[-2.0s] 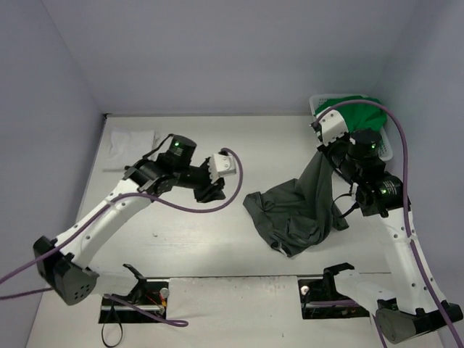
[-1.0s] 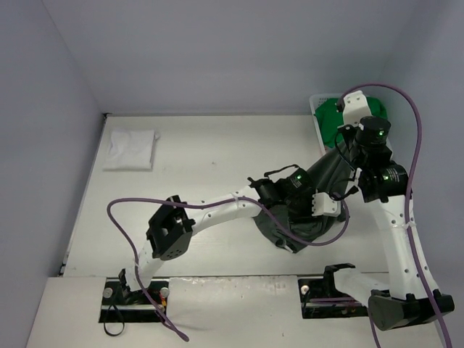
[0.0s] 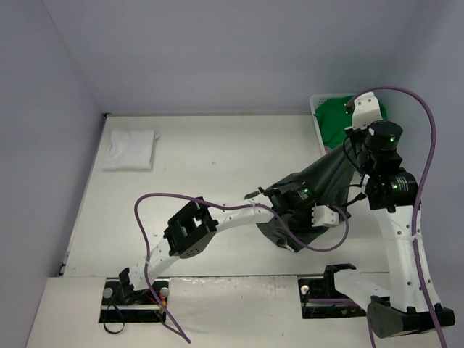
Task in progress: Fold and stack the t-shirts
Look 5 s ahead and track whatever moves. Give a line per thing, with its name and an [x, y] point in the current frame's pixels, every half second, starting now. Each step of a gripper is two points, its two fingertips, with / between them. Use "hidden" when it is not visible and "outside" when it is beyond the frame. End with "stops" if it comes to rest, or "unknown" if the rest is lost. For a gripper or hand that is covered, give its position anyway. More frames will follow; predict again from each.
dark grey t-shirt: [310, 202] [295, 194] [280, 185] [262, 175] [228, 160] [212, 186] [207, 223] [231, 228] [237, 219] [231, 196] [231, 192]
robot's left gripper: [304, 223]/[305, 235] [300, 222]/[300, 224] [273, 187]/[274, 190] [216, 138]/[217, 141] [156, 108]/[158, 111] [92, 131]/[96, 134] [90, 157]/[94, 160] [168, 156]/[169, 159] [188, 157]/[189, 159] [184, 133]/[185, 135] [178, 126]/[186, 138]
robot's right gripper: [368, 133]/[370, 132] [368, 133]/[370, 133] [350, 142]/[352, 141] [328, 150]/[330, 149] [305, 156]/[306, 155] [315, 154]/[317, 152] [328, 151]/[330, 150] [303, 164]/[304, 163] [294, 155]/[295, 155] [292, 148]/[293, 147] [298, 148]/[299, 147]

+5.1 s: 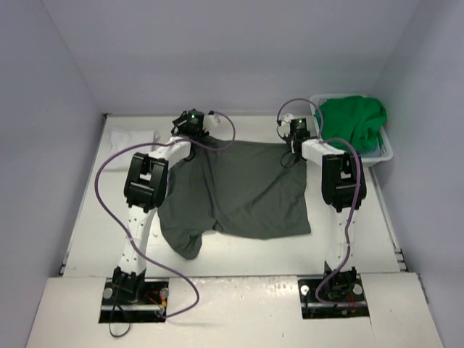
dark grey t-shirt: [231, 191] [231, 191] [231, 191] [231, 191] [230, 200] [229, 212] stops
robot's left gripper: [177, 122]/[185, 134] [165, 120]/[176, 132] [176, 165]/[178, 167] [190, 181]/[191, 182] [186, 191]/[187, 192] [176, 210]/[177, 211] [174, 164]/[175, 166] [169, 157]/[171, 159] [170, 153]/[175, 156] [174, 156]/[176, 159] [172, 151]/[174, 152]
robot's right gripper: [300, 148]/[302, 147] [305, 141]/[307, 140] [272, 170]/[273, 169] [271, 181]/[272, 180] [272, 188]/[273, 187] [270, 196]/[271, 195] [265, 190]/[266, 189] [264, 193]/[265, 192] stops

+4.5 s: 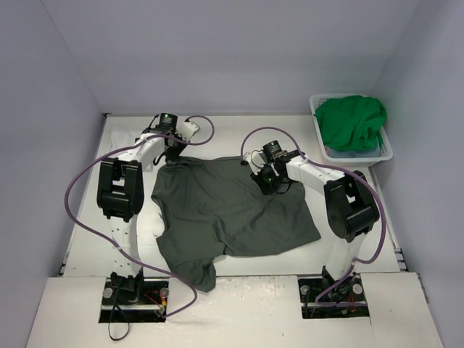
dark grey t-shirt: [229, 213] [228, 211] [226, 209] [226, 209] [226, 209] [226, 209] [226, 209] [226, 209] [224, 203] stops
robot's left gripper: [174, 156]/[176, 159] [172, 151]/[174, 152] [172, 139]/[174, 140] [170, 138]/[175, 141] [171, 133]/[179, 137] [179, 155]/[186, 157] [180, 156]/[187, 158] [184, 157]/[186, 158] [185, 143]/[187, 143] [184, 142]/[193, 145] [171, 130]/[183, 134]

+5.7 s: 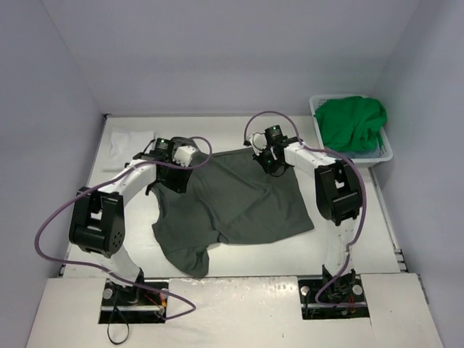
dark grey t-shirt: [226, 200] [225, 189] [224, 178] [224, 172] stops
robot's left gripper: [178, 186]/[185, 190] [183, 179]/[189, 182] [179, 151]/[188, 155] [162, 128]/[178, 136] [152, 202]/[164, 215] [152, 216]/[161, 231] [164, 222]/[169, 238] [170, 214]/[176, 230] [170, 221]/[175, 238] [171, 225]/[176, 242] [176, 223]/[176, 225]
robot's right gripper: [266, 172]/[267, 171] [266, 159]/[267, 158] [271, 153]/[272, 152] [283, 153]/[289, 149] [283, 212]/[287, 202] [289, 228]/[293, 216] [289, 230]/[292, 218] [288, 228]/[291, 218] [286, 225]/[288, 218] [286, 221]/[286, 219] [286, 220]/[286, 219]

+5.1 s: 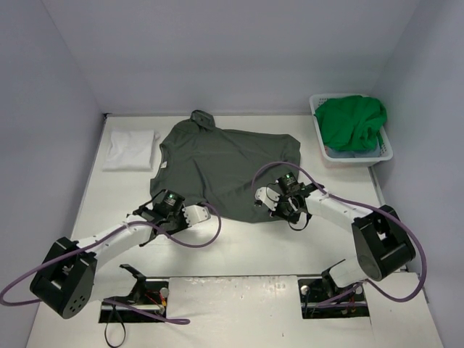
dark grey t-shirt: [225, 172] [225, 170] [225, 165] [225, 172] [224, 175] [223, 175] [221, 177] stops
robot's left gripper: [175, 223]/[176, 225] [169, 206]/[170, 208] [163, 205]/[164, 207] [159, 211]/[161, 214] [159, 211]/[161, 213] [159, 201]/[160, 203] [163, 204]/[164, 206] [164, 206]/[166, 207] [164, 208]/[165, 210] stops
robot's right gripper: [286, 220]/[287, 219] [286, 207]/[286, 206] [303, 190]/[304, 188] [304, 195]/[304, 194] [306, 197]/[306, 196] [298, 173]/[298, 171] [288, 188]/[292, 182] [280, 196]/[283, 189] [275, 191]/[276, 189] [279, 191]/[280, 188] [286, 184]/[288, 182]

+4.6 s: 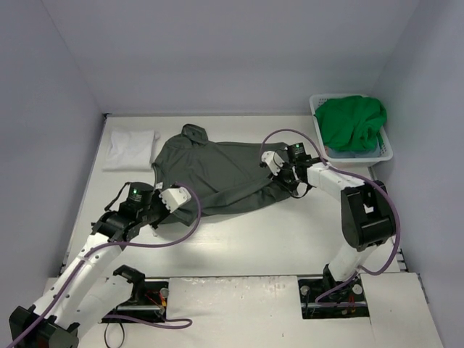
dark grey t-shirt: [218, 177] [219, 177] [219, 176] [223, 174] [228, 180] [228, 181] [228, 181] [228, 181] [228, 181] [227, 179] [226, 175]
robot's right gripper: [282, 189]/[284, 185] [284, 186]/[285, 184] [282, 188]/[283, 187] [295, 170]/[295, 169] [299, 179]/[300, 178] [293, 189]/[296, 185] [282, 205]/[285, 200] [279, 196]/[282, 190] [278, 198]/[280, 194] [282, 190]/[283, 189] [298, 174]/[298, 173]

